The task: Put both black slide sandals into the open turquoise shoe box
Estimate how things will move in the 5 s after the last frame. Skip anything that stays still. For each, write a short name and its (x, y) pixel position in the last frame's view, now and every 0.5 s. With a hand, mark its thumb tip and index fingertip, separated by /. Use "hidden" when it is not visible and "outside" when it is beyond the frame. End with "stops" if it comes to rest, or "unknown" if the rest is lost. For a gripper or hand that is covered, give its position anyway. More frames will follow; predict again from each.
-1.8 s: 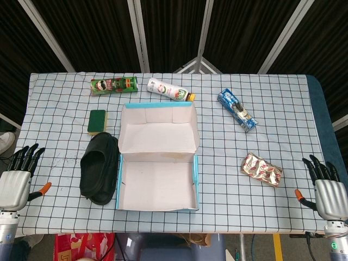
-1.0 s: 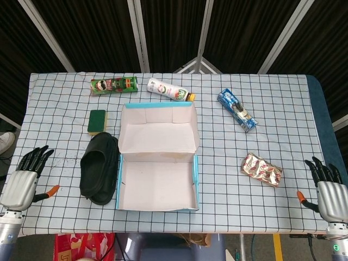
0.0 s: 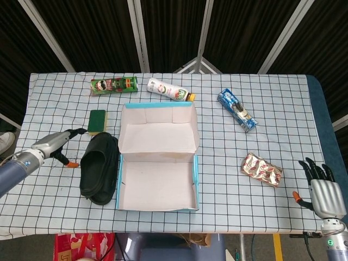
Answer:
black slide sandal: (97, 164) (97, 164) (97, 164) (97, 164) (96, 165) (97, 166) (89, 162) (95, 151) (116, 143) (143, 157) (161, 163)
left robot hand: (79, 165)/(87, 131) (87, 161)/(94, 131) (94, 158)/(100, 131) (95, 157)/(101, 133) (97, 158)/(101, 136) (97, 158)/(100, 136) (91, 152)/(93, 131) (97, 140)/(103, 115) (119, 134)/(132, 108) (153, 160)/(177, 150) (167, 165)/(193, 155)

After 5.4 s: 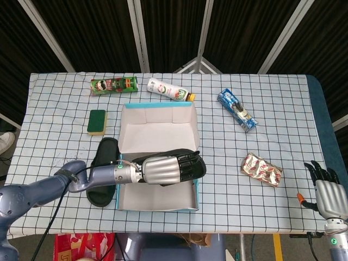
black slide sandal: (166, 167) (162, 166) (161, 166) (160, 169) (158, 171) stops
left robot hand: (173, 168)/(198, 160) (171, 168)/(195, 161) (172, 168)/(195, 164) (171, 171)/(194, 169) (169, 172)/(192, 168) (168, 170)/(191, 165) (167, 169)/(191, 166) (158, 171)/(182, 167) (124, 176)/(140, 156) (86, 181)/(94, 149) (81, 193)/(88, 162)

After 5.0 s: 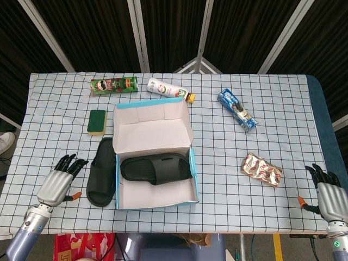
black slide sandal: (103, 172) (103, 172) (103, 172) (102, 171) (91, 162) (108, 162) (148, 171) (159, 184) (160, 188) (158, 190) (156, 192)
left robot hand: (81, 193)/(88, 162) (90, 195)/(98, 165) (92, 193)/(101, 165) (92, 191)/(101, 165) (82, 183)/(88, 159) (92, 180)/(105, 164) (121, 181)/(147, 180) (131, 183)/(168, 189) (135, 187)/(170, 193) (135, 192)/(168, 195) (137, 192)/(167, 193)

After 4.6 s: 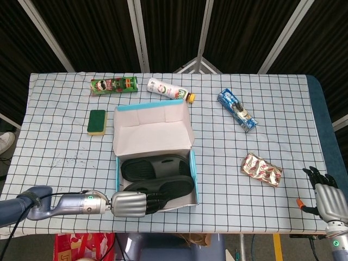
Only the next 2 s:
left robot hand: (135, 192)/(168, 195) (137, 191)/(167, 193) (134, 191)/(165, 188) (127, 197)/(152, 192) (46, 176)/(45, 147)
right robot hand: (297, 200)/(302, 169) (297, 199)/(303, 169) (296, 200)/(302, 169) (296, 200)/(301, 169) (291, 198)/(295, 167)

